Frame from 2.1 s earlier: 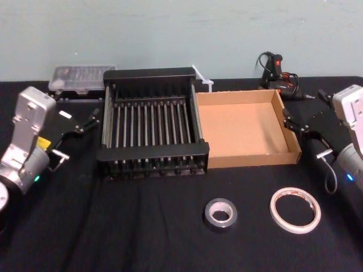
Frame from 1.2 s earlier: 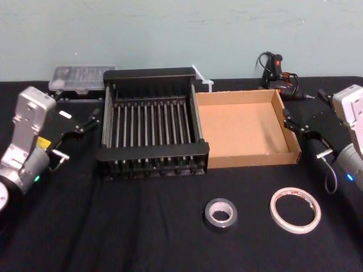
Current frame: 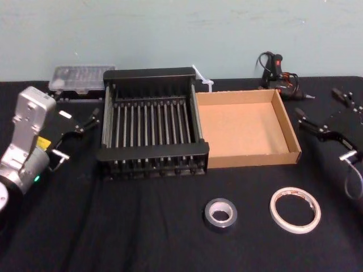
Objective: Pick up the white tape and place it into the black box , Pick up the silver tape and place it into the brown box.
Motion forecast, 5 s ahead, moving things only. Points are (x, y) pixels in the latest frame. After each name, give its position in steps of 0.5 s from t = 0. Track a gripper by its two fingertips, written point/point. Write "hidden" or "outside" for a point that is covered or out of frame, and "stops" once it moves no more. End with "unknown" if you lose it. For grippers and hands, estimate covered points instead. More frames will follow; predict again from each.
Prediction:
robot's right gripper: (303, 111)/(337, 94) (315, 139)/(349, 123) (314, 174)/(345, 158) (302, 185)/(330, 170) (296, 191)/(323, 176) (295, 196)/(322, 181) (295, 199)/(322, 184) (295, 199)/(321, 184) (295, 199)/(321, 184) (298, 196)/(317, 186) (306, 193)/(312, 190)

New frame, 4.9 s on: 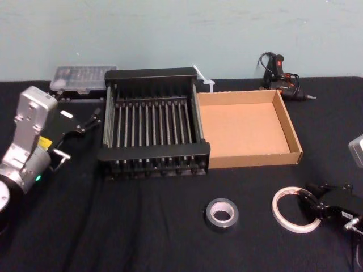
white tape roll: (297, 210) (293, 206) (293, 206) (291, 195) (286, 172) (275, 145) (251, 126) (225, 119) (204, 115) (187, 112) (178, 111)
robot's right gripper: (304, 194)/(313, 189) (308, 193)/(311, 191) (308, 193)/(311, 191) (307, 183)/(310, 181) (305, 159)/(308, 157) (293, 134)/(297, 132) (266, 112)/(269, 110) (239, 105)/(243, 103) (217, 101)/(221, 99) (200, 98)/(203, 96) (189, 96)/(192, 94)

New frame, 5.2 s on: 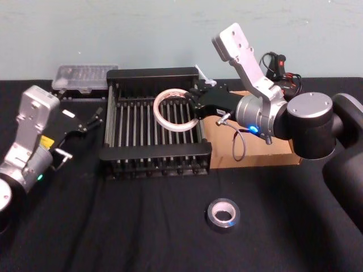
white tape roll: (176, 110) (177, 116) (176, 140) stops
robot's right gripper: (189, 96)/(192, 94) (188, 97)/(193, 93) (181, 100)/(197, 89) (177, 104)/(202, 86) (180, 103)/(206, 86) (205, 108)/(232, 91) (234, 148)/(260, 128) (235, 184)/(258, 160) (226, 204)/(247, 179) (223, 208)/(244, 183) (222, 209)/(243, 185)

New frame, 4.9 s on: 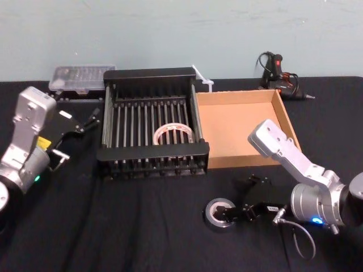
silver tape roll: (221, 215) (221, 215) (221, 215) (223, 213) (227, 210) (230, 204) (234, 187) (248, 147) (259, 126) (258, 125) (258, 134)
robot's right gripper: (223, 209)/(243, 185) (222, 210)/(243, 186) (222, 209)/(243, 186) (226, 205)/(239, 190) (232, 199)/(236, 195) (232, 199)/(236, 195) (238, 176)/(242, 172) (257, 134)/(262, 131) (268, 119)/(273, 117) (268, 118)/(273, 116) (265, 119)/(274, 116)

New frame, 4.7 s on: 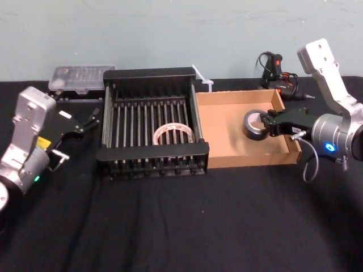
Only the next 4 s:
silver tape roll: (258, 125) (258, 139) stops
robot's right gripper: (268, 118)/(273, 117) (261, 120)/(276, 115) (255, 123)/(282, 113) (255, 123)/(284, 112) (268, 111)/(301, 99) (271, 128)/(306, 116) stops

